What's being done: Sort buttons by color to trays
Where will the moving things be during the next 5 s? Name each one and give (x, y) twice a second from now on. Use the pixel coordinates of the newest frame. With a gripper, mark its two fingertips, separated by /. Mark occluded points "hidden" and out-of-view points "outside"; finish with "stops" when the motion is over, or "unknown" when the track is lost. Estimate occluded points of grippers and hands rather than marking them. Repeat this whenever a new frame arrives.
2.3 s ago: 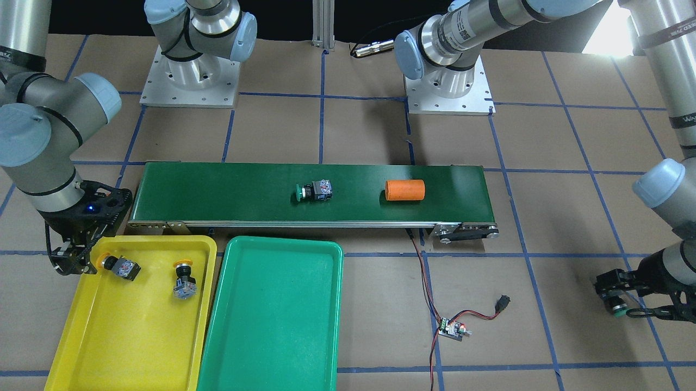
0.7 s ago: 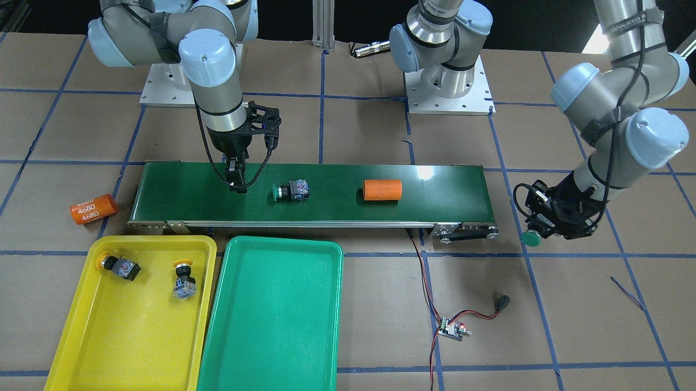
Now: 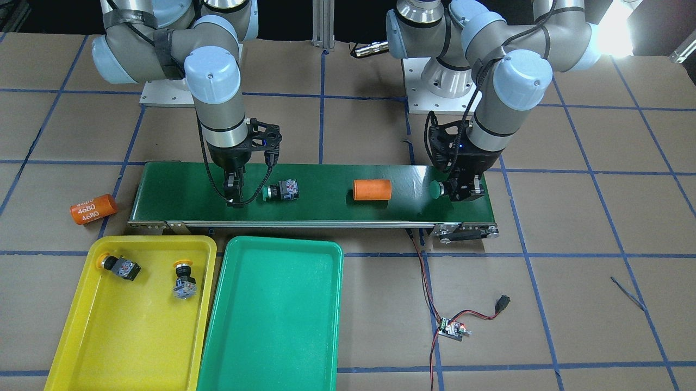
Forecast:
green push button: (281, 190) (273, 190) (266, 190) (258, 194) (259, 241) (261, 293) (262, 311) stops
green push button: (447, 190) (438, 191) (429, 192) (422, 192) (415, 192) (408, 192) (401, 192) (393, 192) (386, 192) (378, 192) (372, 192)
plain orange cylinder: (372, 190) (364, 190) (356, 190) (349, 190) (341, 190) (334, 190) (326, 190) (318, 189) (310, 189) (302, 189) (296, 189)
robot's left gripper: (454, 199)/(450, 183) (442, 197)/(442, 181) (448, 203)/(441, 173) (463, 206)/(445, 173) (489, 206)/(453, 177) (499, 190)/(452, 177) (494, 149)/(446, 143) (510, 135)/(461, 131) stops
robot's right gripper: (242, 173)/(239, 204) (251, 176)/(249, 208) (255, 177)/(254, 204) (249, 190)/(248, 202) (249, 234)/(248, 247) (262, 291)/(260, 311) (262, 274)/(259, 314) (229, 214)/(221, 255) (193, 180)/(186, 216) (192, 184)/(184, 221) (198, 188)/(192, 225)

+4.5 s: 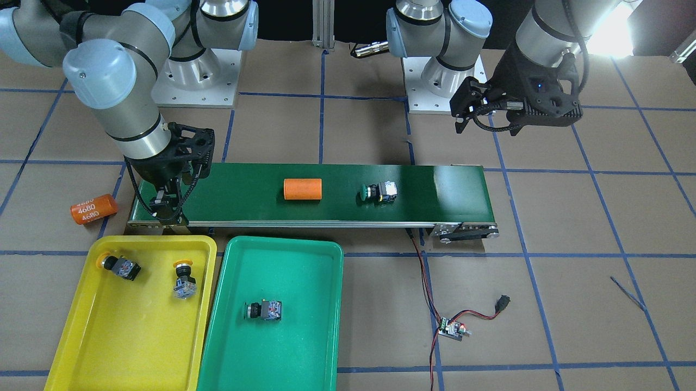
green push button: (378, 192) (372, 192) (365, 192) (357, 192) (351, 192) (344, 192) (338, 191) (331, 191) (324, 191) (317, 191) (311, 191)
plain orange cylinder: (302, 189) (296, 189) (288, 189) (281, 189) (274, 189) (267, 189) (260, 189) (253, 189) (246, 189) (240, 188) (234, 188)
robot's right gripper: (192, 184)/(184, 221) (198, 188)/(192, 225) (209, 172)/(207, 208) (219, 159)/(219, 193) (220, 157)/(217, 191) (220, 162)/(216, 195) stops

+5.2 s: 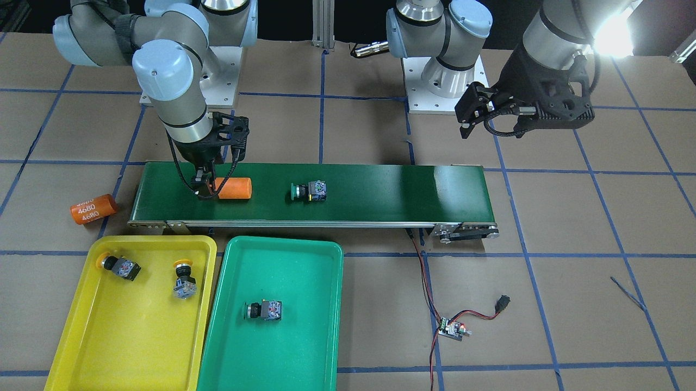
green push button: (309, 191) (302, 191) (295, 191) (289, 191) (283, 191) (277, 191) (269, 191) (262, 191) (255, 191) (249, 190) (241, 190)
plain orange cylinder: (232, 188) (225, 188) (218, 188) (211, 188) (204, 188) (196, 188) (189, 188) (182, 187) (174, 187) (167, 187) (160, 187)

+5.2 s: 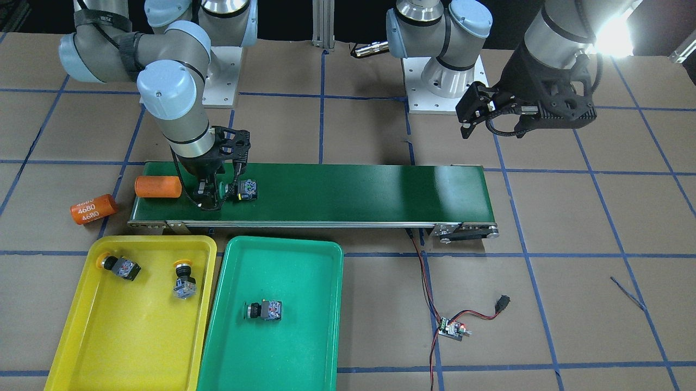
green push button: (238, 190) (233, 191) (228, 192) (232, 210) (248, 248) (264, 285) stops
plain orange cylinder: (158, 187) (150, 187) (142, 187) (134, 185) (125, 180) (116, 175) (112, 178) stops
robot's right gripper: (221, 173)/(217, 206) (222, 174)/(218, 206) (220, 187)/(218, 201) (218, 195)/(217, 207) (229, 237)/(228, 250) (251, 254)/(252, 279) (243, 236)/(243, 277) (214, 188)/(214, 234) (197, 114)/(197, 160) (191, 74)/(189, 118) (171, 79)/(138, 120)

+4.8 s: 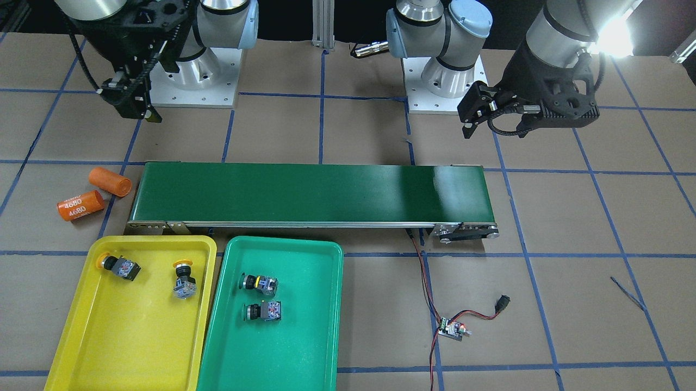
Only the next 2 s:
robot's right gripper: (175, 75)/(158, 119) (178, 87)/(129, 115) (181, 105)/(123, 114) (196, 117)/(138, 116) (202, 119)/(147, 118)

